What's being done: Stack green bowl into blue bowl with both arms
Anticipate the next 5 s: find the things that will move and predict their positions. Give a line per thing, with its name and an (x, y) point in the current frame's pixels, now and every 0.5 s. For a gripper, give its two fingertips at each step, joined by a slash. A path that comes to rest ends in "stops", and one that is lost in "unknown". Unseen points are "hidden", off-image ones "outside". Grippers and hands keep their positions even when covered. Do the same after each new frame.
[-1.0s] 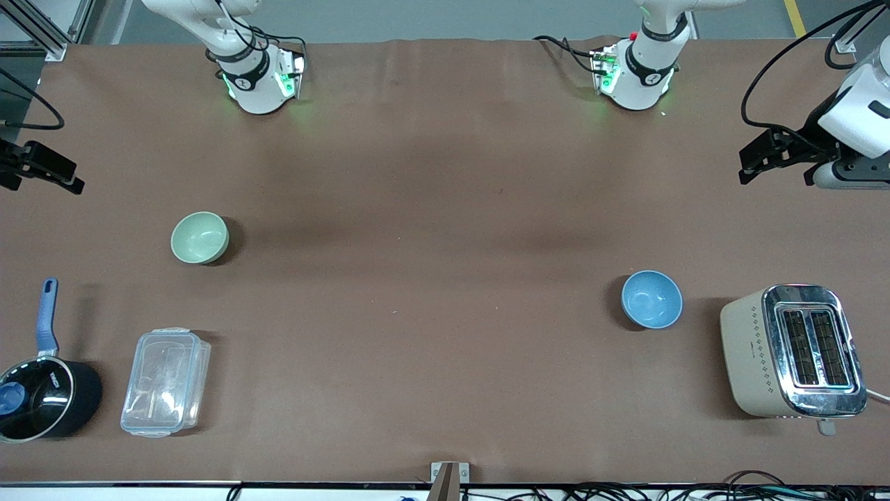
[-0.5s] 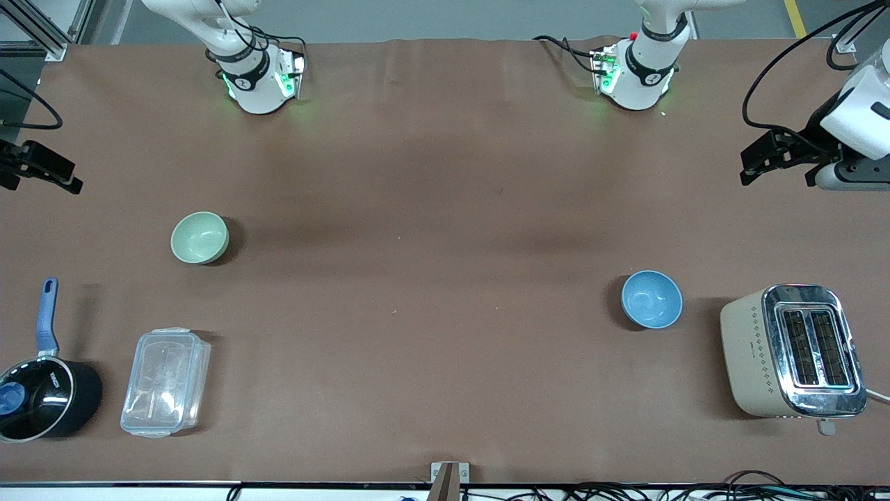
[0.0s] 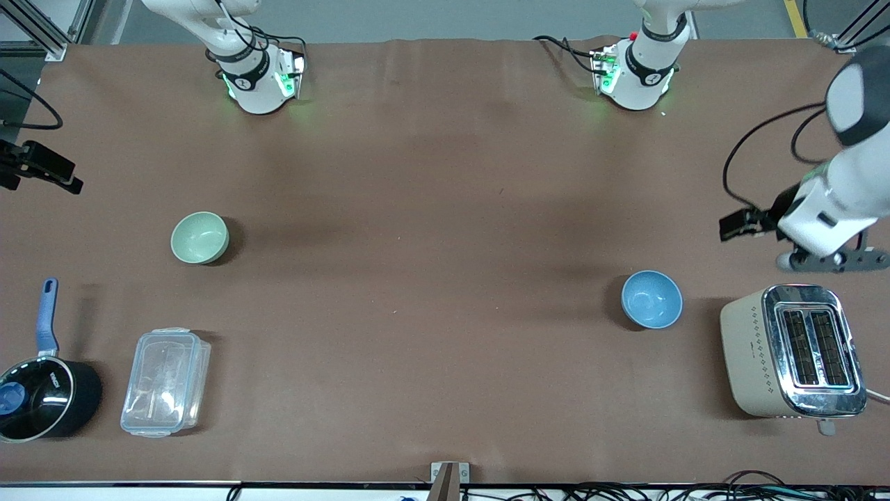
green bowl: (199, 238) (199, 238) (199, 238) (199, 238) (199, 238) (199, 238) (201, 238) (191, 238) (233, 240) (305, 238) (374, 240)
blue bowl: (651, 299) (651, 299) (651, 299) (651, 299) (650, 300) (610, 298) (497, 268) (439, 259) (424, 258) stops
robot's left gripper: (724, 234)/(775, 233) (697, 277)/(740, 274) (671, 293)/(707, 290) (665, 298)/(689, 297) (674, 299)/(676, 299) (634, 294)/(636, 293) (525, 264)/(527, 264) (463, 255)/(465, 255) (445, 253)/(447, 252) (443, 275)/(469, 271) (598, 298)/(642, 285)
robot's right gripper: (20, 185)/(77, 189) (42, 197)/(94, 201) (96, 222)/(138, 226) (132, 232)/(169, 237) (151, 237)/(183, 243) (165, 239)/(191, 243) (176, 240)/(181, 241) (167, 236)/(168, 236) (188, 237)/(189, 237) (273, 234)/(275, 234) (361, 236)/(363, 237)

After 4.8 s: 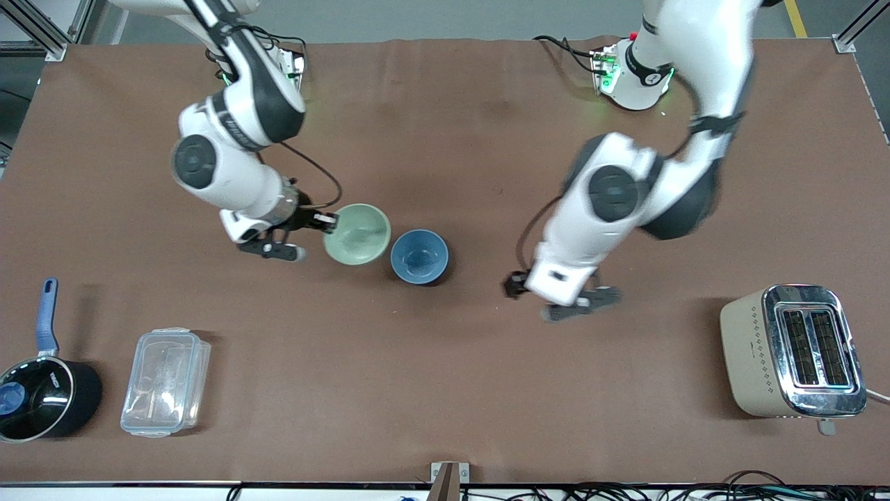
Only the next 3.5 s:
green bowl: (357, 234) (394, 247) (416, 255) stops
robot's left gripper: (517, 295)/(558, 283) (665, 286)/(714, 277) (722, 239)/(777, 231) (743, 207)/(803, 204) (749, 189)/(808, 185) (749, 181)/(807, 178) (762, 179)/(820, 179) (741, 179)/(799, 178)
robot's right gripper: (331, 229)/(332, 229) (380, 245)/(381, 246) (390, 244)/(393, 245) (382, 239)/(403, 245) (312, 232)/(351, 238) (146, 237)/(193, 245) (23, 185)/(79, 192) (8, 170)/(66, 178)

